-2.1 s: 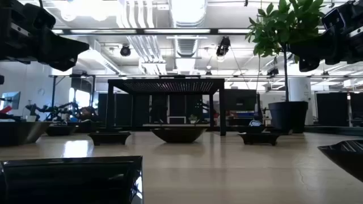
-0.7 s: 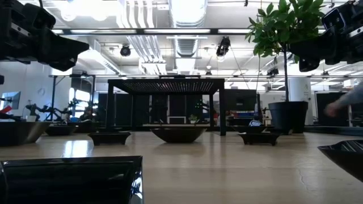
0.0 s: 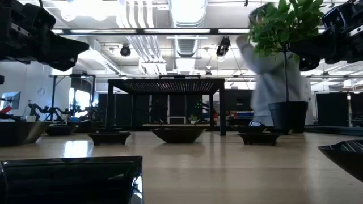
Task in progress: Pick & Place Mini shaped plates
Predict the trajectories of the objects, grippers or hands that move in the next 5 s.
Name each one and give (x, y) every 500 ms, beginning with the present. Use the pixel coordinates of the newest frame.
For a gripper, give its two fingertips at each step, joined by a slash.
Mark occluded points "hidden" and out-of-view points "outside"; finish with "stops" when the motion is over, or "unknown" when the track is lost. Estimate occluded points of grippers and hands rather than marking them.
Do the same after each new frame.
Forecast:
robot's right gripper: (289, 46)/(288, 47) (289, 39)/(288, 40) (289, 39)/(288, 40) (285, 39)/(284, 39) (285, 39)/(284, 40) (285, 39)/(284, 40) (284, 40)/(283, 41) (281, 44)/(280, 45) (280, 46)/(280, 46) (280, 48)/(280, 49) (280, 51)/(280, 51)

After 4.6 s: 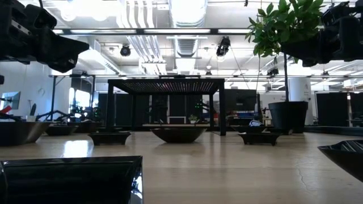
robot's right gripper: (280, 50)/(280, 50) (280, 51)/(280, 51) (280, 46)/(279, 46) (269, 46)/(268, 47) (254, 53)/(253, 54) (240, 67)/(240, 67) (230, 75)/(230, 75) (222, 88)/(221, 88) (214, 93)/(213, 93) stops

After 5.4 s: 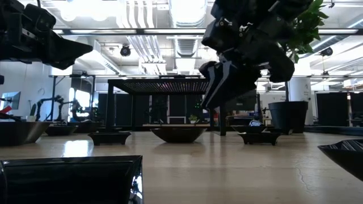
black shell-shaped mini plate: (178, 135) (178, 135) (178, 135) (178, 135) (179, 135) (183, 134) (188, 129) (205, 108) (226, 93) (253, 102) (256, 105)
robot's right gripper: (207, 106)/(203, 106) (204, 117)/(200, 116) (202, 121)/(195, 118) (201, 126)/(194, 123) (203, 141)/(196, 137) (199, 140)/(197, 139) (197, 135)/(197, 135) (205, 104)/(205, 104) (233, 88)/(233, 88) (261, 102)/(261, 102) (261, 108)/(261, 108)

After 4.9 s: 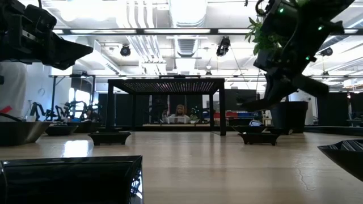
black shell-shaped mini plate: (257, 104) (255, 109) (252, 113) (251, 116) (250, 120) (249, 123) (248, 123) (247, 122) stops
robot's right gripper: (264, 107)/(264, 107) (258, 111)/(258, 111) (256, 115)/(256, 115) (256, 123)/(256, 123) (257, 128)/(257, 128) (255, 126)/(254, 125) (256, 127)/(252, 123) (252, 116)/(250, 113) (252, 116)/(252, 115) (256, 119)/(256, 119) (258, 121)/(258, 121)

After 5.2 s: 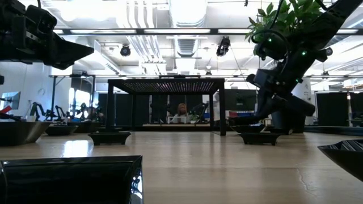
robot's right gripper: (256, 120)/(256, 120) (255, 119)/(255, 119) (254, 118)/(253, 118) (253, 118)/(253, 118) (257, 121)/(257, 120) (259, 122)/(259, 122) (260, 122)/(260, 122) (260, 122)/(260, 122) (265, 125)/(265, 125) (264, 125)/(264, 125) (260, 122)/(260, 122)

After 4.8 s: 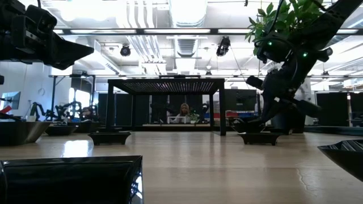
robot's right gripper: (262, 123)/(262, 123) (260, 122)/(260, 122) (260, 122)/(260, 122) (260, 122)/(260, 122) (260, 122)/(260, 122) (261, 123)/(261, 123) (264, 125)/(259, 122) (262, 115)/(257, 111) (260, 109)/(257, 106) (255, 85)/(255, 85) (252, 69)/(252, 69)

